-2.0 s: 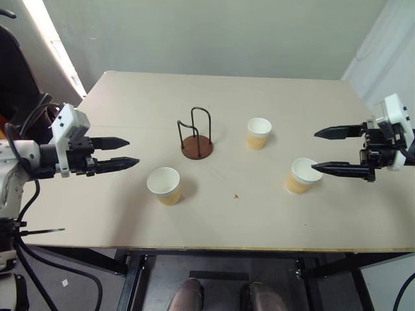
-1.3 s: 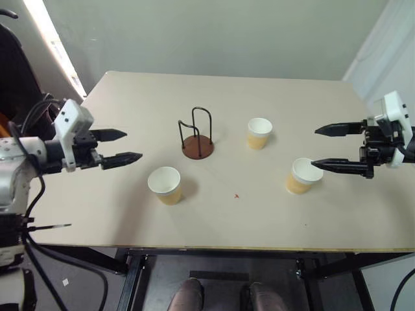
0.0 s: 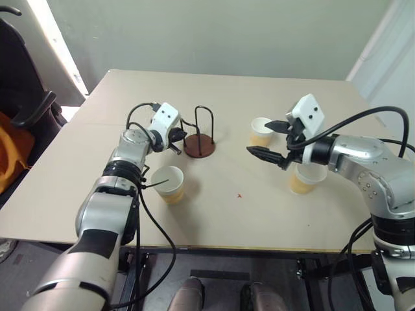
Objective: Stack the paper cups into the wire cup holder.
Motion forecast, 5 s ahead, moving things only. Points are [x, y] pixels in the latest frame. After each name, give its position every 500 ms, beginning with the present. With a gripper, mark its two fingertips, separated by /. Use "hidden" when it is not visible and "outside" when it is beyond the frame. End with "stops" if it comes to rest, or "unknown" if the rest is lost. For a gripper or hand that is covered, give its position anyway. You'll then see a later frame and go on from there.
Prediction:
wire cup holder with wooden base: [198, 135] [222, 153] [250, 177] [252, 197] [252, 199] [252, 199] [250, 200] [248, 200] [245, 200] stops
yellow and white paper cup: [307, 176] [310, 177] [314, 177] [314, 177] [314, 177] [313, 177] [311, 176] [309, 175] [298, 135] [263, 160] [253, 178]
yellow and white paper cup: [169, 185] [173, 184] [178, 184] [178, 184] [178, 184] [178, 184] [176, 185] [173, 186] [168, 188] stops
left gripper: [185, 133]/[187, 134] [209, 144]/[211, 146] [237, 161]/[238, 164] [241, 179]/[241, 182] [235, 171]/[240, 196] [216, 132]/[219, 162] [207, 139]/[206, 174] [200, 147]/[198, 184] [196, 147]/[194, 184] [195, 148]/[193, 185] [193, 145]/[194, 180]
right gripper: [264, 125]/[246, 148] [284, 141]/[272, 168] [306, 159]/[302, 191] [307, 165]/[306, 198] [304, 170]/[303, 202] [317, 165]/[314, 193] [308, 169]/[304, 193] [308, 174]/[302, 185] [307, 137]/[295, 150] [273, 161]/[269, 176] [258, 163]/[262, 180]

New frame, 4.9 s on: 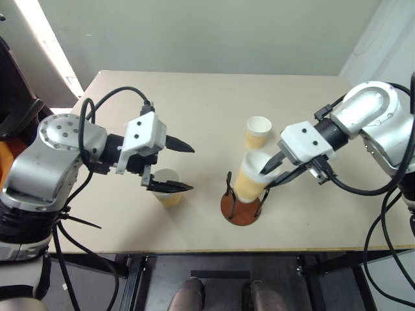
yellow and white paper cup: [255, 176] [246, 186] [246, 190] [246, 190] [246, 190] [241, 189] stops
yellow and white paper cup: [258, 132] [256, 132] [257, 132] [260, 132] [267, 126] [259, 140] [247, 158] [247, 169] [246, 174] stops
left gripper: [195, 152]/[194, 188] [186, 119]/[196, 149] [187, 112]/[205, 137] [185, 114]/[204, 141] [188, 119]/[199, 150] [190, 139]/[192, 173] [191, 149]/[190, 184] [191, 152]/[191, 188] [194, 155]/[192, 191] [197, 158]/[194, 194] [200, 161]/[196, 198]
right gripper: [260, 173]/[264, 188] [248, 122]/[252, 150] [255, 122]/[257, 147] [258, 133]/[258, 143] [272, 127]/[266, 137] [273, 140]/[266, 157] [257, 161]/[257, 173] [257, 169]/[263, 181] [250, 169]/[268, 187] [248, 166]/[270, 189] [246, 164]/[272, 192]

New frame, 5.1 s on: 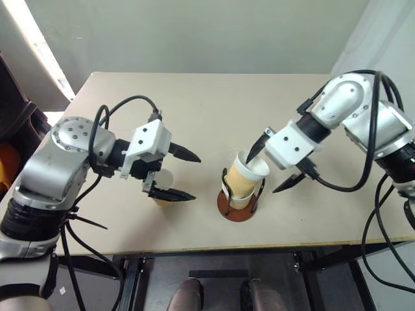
wire cup holder with wooden base: [239, 196] [240, 196] [243, 197] [244, 197] [245, 196] [249, 196] [255, 200] [258, 201] [258, 201] [256, 201] [253, 200]
yellow and white paper cup: [239, 189] [243, 190] [245, 190] [247, 190] [248, 189] [252, 190] [259, 193] [262, 194] [262, 194] [260, 194] [257, 194]
yellow and white paper cup: [246, 174] [245, 183] [247, 185] [248, 185] [249, 184] [253, 185] [260, 188] [264, 189] [264, 189] [261, 189] [258, 189]
yellow and white paper cup: [160, 187] [161, 186] [163, 186] [160, 187] [154, 189] [216, 154] [251, 154] [258, 165] [265, 184] [262, 184] [259, 184]
left gripper: [201, 161]/[196, 198] [192, 158]/[188, 193] [170, 149]/[164, 178] [168, 162]/[162, 180] [164, 176]/[162, 179] [229, 136]/[227, 142] [268, 138]/[265, 144] [278, 153]/[274, 158] [285, 154]/[265, 168] [238, 158]/[223, 179] [174, 163]/[173, 187]
right gripper: [246, 163]/[272, 192] [243, 158]/[270, 186] [230, 126]/[237, 161] [239, 128]/[241, 165] [263, 143]/[267, 182] [307, 151]/[307, 190] [320, 155]/[315, 195] [329, 157]/[320, 198] [331, 158]/[322, 200] [328, 153]/[320, 189] [324, 148]/[319, 177]

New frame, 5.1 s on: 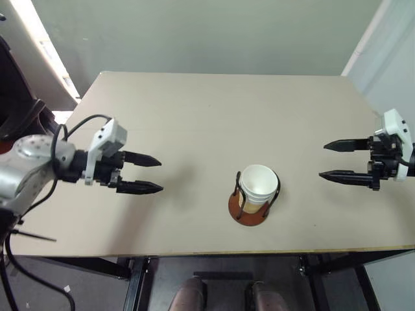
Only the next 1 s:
wire cup holder with wooden base: [252, 200] [245, 198] [243, 198]
yellow and white paper cup: [256, 194] [249, 192] [246, 192]
yellow and white paper cup: [257, 189] [250, 188] [246, 187]
yellow and white paper cup: [258, 184] [250, 183] [247, 183]
left gripper: [161, 164]/[163, 189] [129, 163]/[138, 184] [107, 161]/[121, 181]
right gripper: [324, 147]/[318, 174] [317, 147]/[314, 174] [315, 149]/[312, 175]

